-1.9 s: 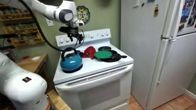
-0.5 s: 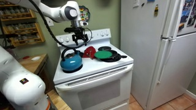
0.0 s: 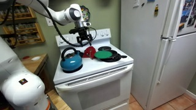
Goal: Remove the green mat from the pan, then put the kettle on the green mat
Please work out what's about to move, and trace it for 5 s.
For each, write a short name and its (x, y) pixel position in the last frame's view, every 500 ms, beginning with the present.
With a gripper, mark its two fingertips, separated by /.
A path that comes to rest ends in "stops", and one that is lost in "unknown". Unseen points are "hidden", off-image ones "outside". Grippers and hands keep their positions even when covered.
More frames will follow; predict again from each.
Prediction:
gripper: (91, 46)/(83, 47) (98, 44)/(91, 48) (99, 43)/(92, 48) (98, 42)/(92, 47) (98, 45)/(92, 49) (97, 46)/(91, 50) (97, 49)/(91, 53) (98, 51)/(92, 55) (97, 53)/(94, 55) (96, 55)/(95, 55) (95, 54)/(95, 54)

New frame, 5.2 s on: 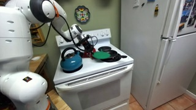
green round mat: (101, 55) (97, 57) (95, 59) (93, 61) (92, 62) (93, 63) stops
gripper: (94, 54)/(93, 54) (89, 56)/(89, 56) (86, 57)/(85, 57) (84, 58)/(84, 59) (85, 59)/(84, 59) (87, 58)/(85, 58) (90, 52)/(84, 55) (89, 49)/(83, 52) (87, 48)/(82, 49) (78, 45)/(74, 45) (71, 45)/(68, 46)

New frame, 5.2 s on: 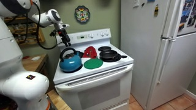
gripper: (71, 45)/(68, 47) (71, 45)/(68, 47) (67, 45)/(64, 47) (65, 45)/(63, 48) (66, 45)/(63, 47) (65, 46)/(62, 48) (65, 46)/(62, 48) (67, 46)/(64, 49) (71, 48)/(67, 49) stops

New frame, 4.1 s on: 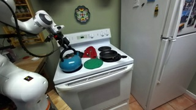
blue kettle: (70, 61) (70, 61) (70, 61) (70, 61) (70, 61) (70, 61) (70, 61) (71, 61) (72, 61) (75, 60) (78, 60)
gripper: (71, 48)/(67, 49) (71, 49)/(66, 50) (71, 49)/(67, 50) (70, 51)/(66, 50) (70, 52)/(66, 52) (71, 52)/(69, 52) (72, 52)/(71, 52) (73, 52)/(72, 52) (74, 52)/(73, 52) (75, 52)/(75, 52) (80, 52)/(80, 52)

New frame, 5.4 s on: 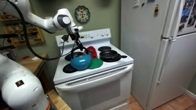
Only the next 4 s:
blue kettle: (81, 60) (85, 59) (89, 58) (90, 58) (91, 58) stops
gripper: (83, 52)/(83, 51) (86, 50)/(86, 50) (88, 50)/(88, 50) (90, 50)/(90, 50) (92, 50)/(92, 50) (93, 50)/(92, 49) (90, 48)/(89, 45) (82, 44)/(81, 43) (77, 44)/(76, 43)

